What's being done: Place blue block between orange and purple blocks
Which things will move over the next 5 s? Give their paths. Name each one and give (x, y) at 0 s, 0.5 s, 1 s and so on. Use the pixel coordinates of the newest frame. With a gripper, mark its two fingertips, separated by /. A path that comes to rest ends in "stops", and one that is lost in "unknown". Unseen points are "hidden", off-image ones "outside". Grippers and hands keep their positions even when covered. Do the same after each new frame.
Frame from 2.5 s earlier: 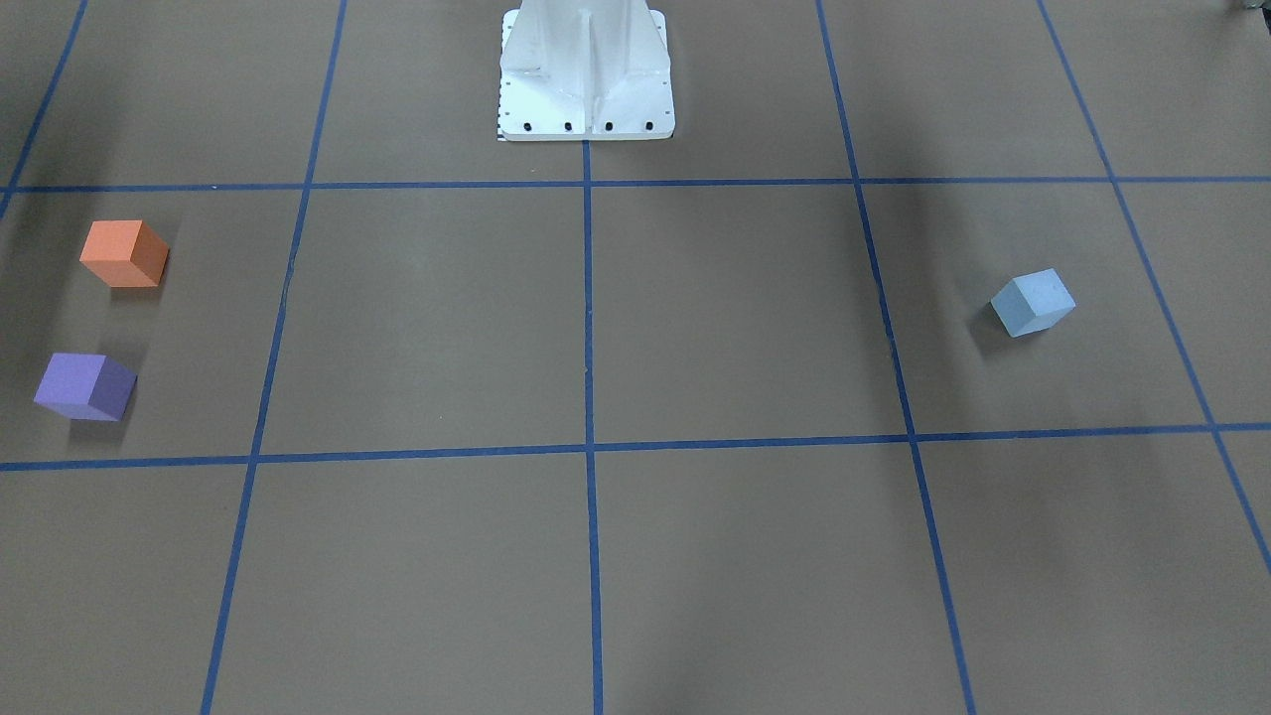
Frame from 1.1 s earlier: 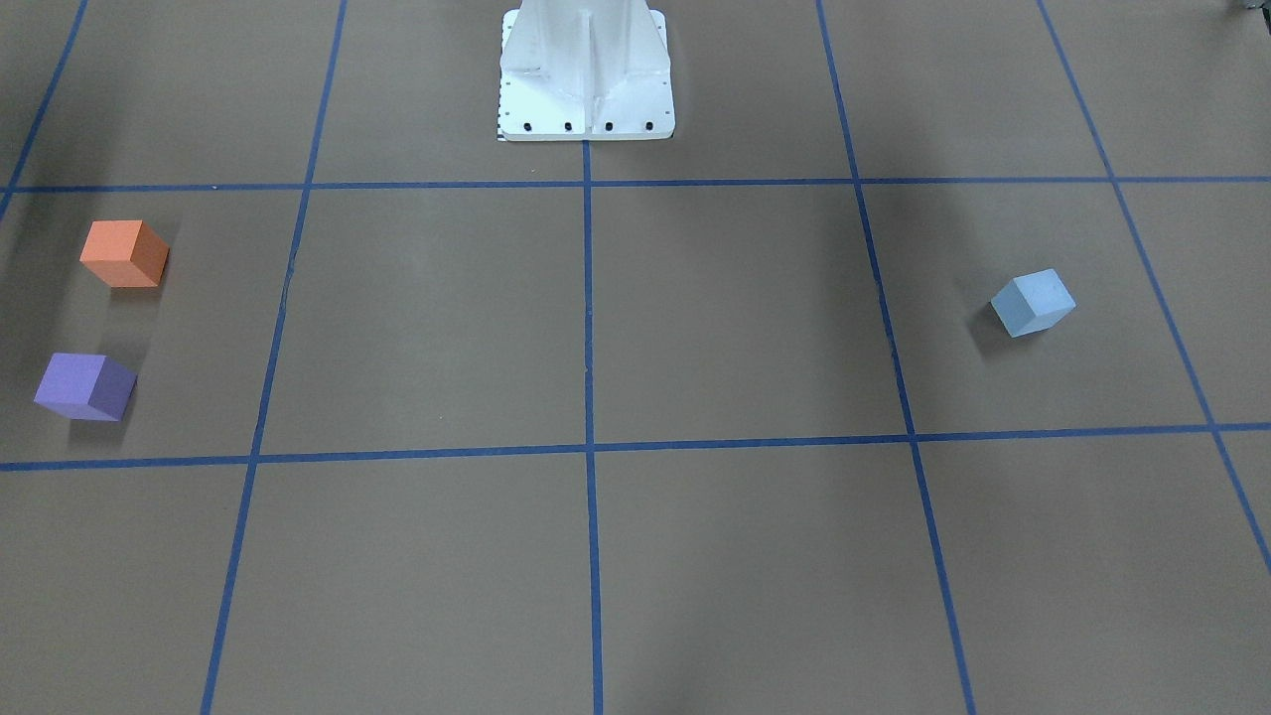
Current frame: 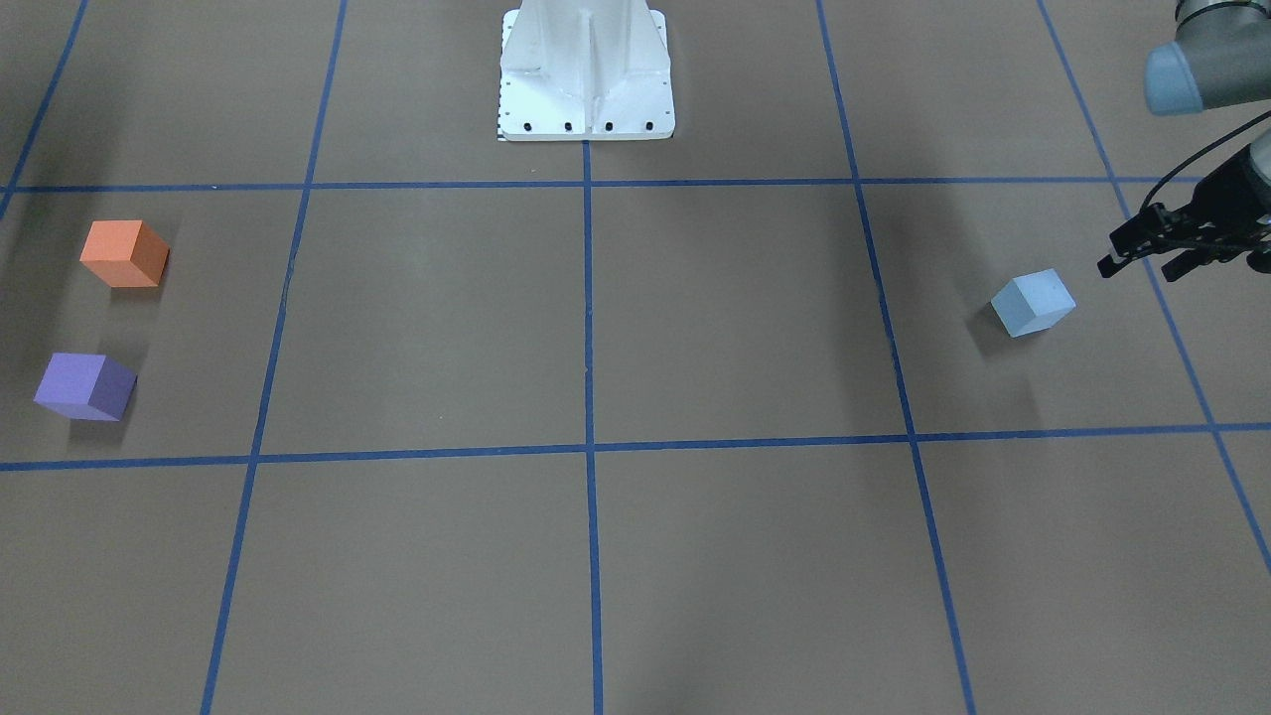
light blue block: (1033, 304) (1033, 304) (1033, 304) (1022, 306) (1002, 309) (978, 312) (799, 337) (655, 352) (616, 337) (596, 330) (596, 330)
robot's left gripper: (1163, 278)/(1103, 273) (1105, 293)/(1044, 300) (1074, 295)/(1014, 305) (1068, 297)/(1010, 307) (1052, 305)/(1012, 310) (1001, 314)/(960, 315) (818, 342)/(773, 342) (659, 354)/(614, 354) (619, 337)/(574, 337) (632, 337)/(560, 334) (773, 384)/(691, 368)

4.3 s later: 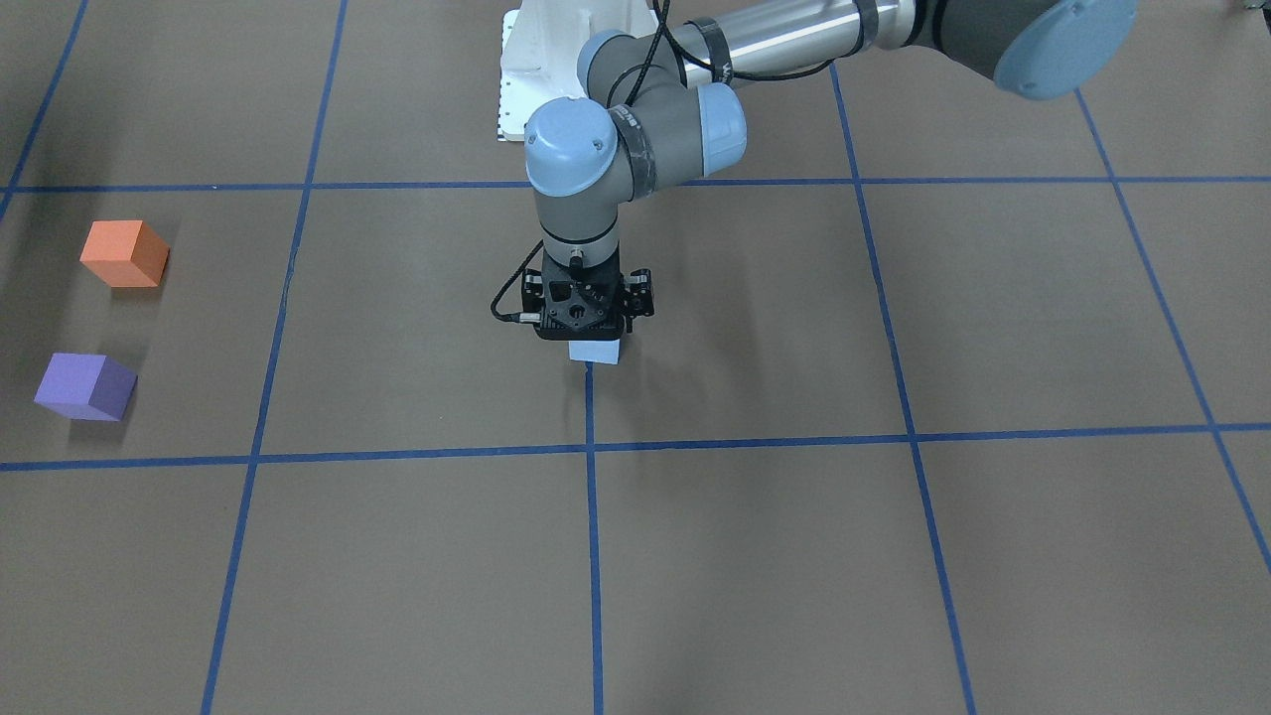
light blue block: (596, 330) (596, 330) (596, 330) (596, 330) (596, 330) (596, 330) (595, 330) (591, 333) (586, 335) (445, 333) (277, 329)
robot's left gripper: (623, 331)/(559, 330) (670, 356)/(593, 347) (933, 422)/(845, 397) (1193, 423)/(1092, 400) outside/(1226, 357) outside outside outside outside stops
robot's right gripper: outside outside outside (315, 281)/(238, 313) (527, 262)/(449, 276) (614, 290)/(541, 294) (623, 318)/(555, 317) (622, 322)/(556, 319) (610, 328)/(565, 327) (524, 325)/(476, 327) (336, 317)/(280, 326)

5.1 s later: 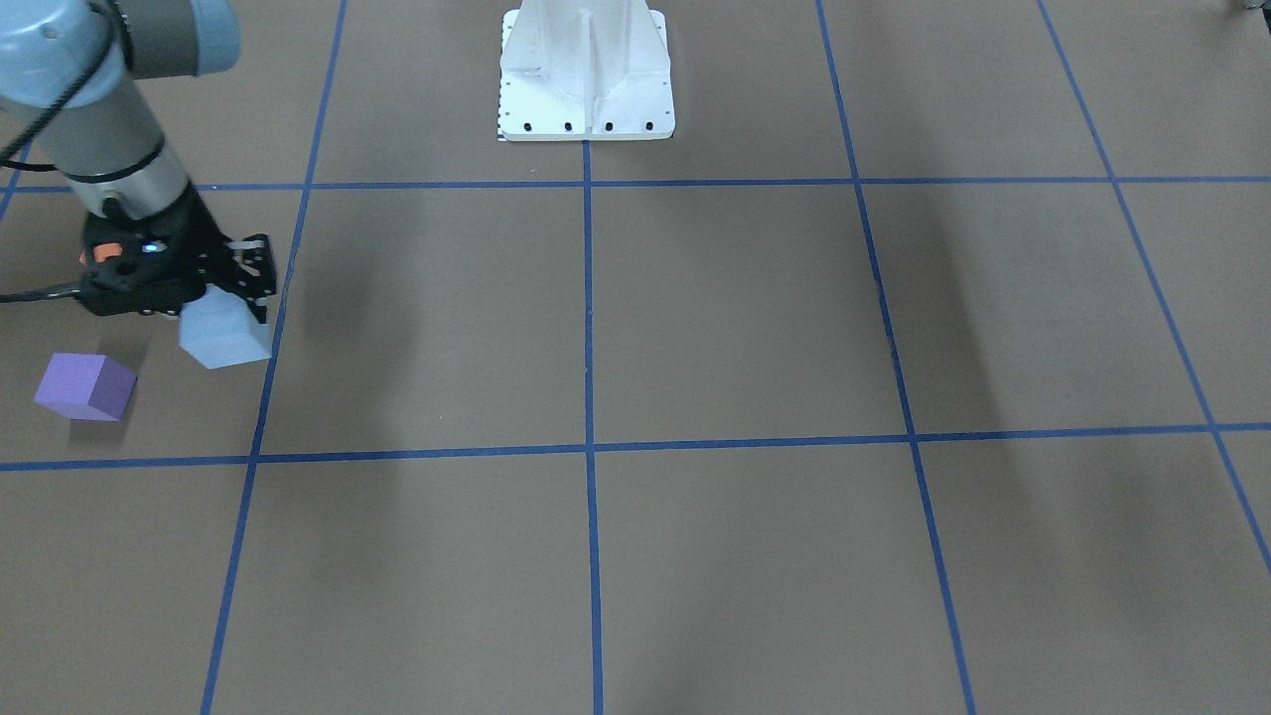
light blue block: (226, 328) (108, 312) (59, 306) (62, 306) (65, 306) (77, 310) (93, 316) (110, 321) stops
robot's right gripper: (265, 318)/(207, 328) (114, 295)/(58, 302) (96, 319)/(48, 323) (107, 318)/(60, 322) (108, 311)/(62, 314) (111, 301)/(64, 304) (130, 309)/(82, 311) (152, 315)/(91, 319) (136, 304)/(64, 312) outside outside

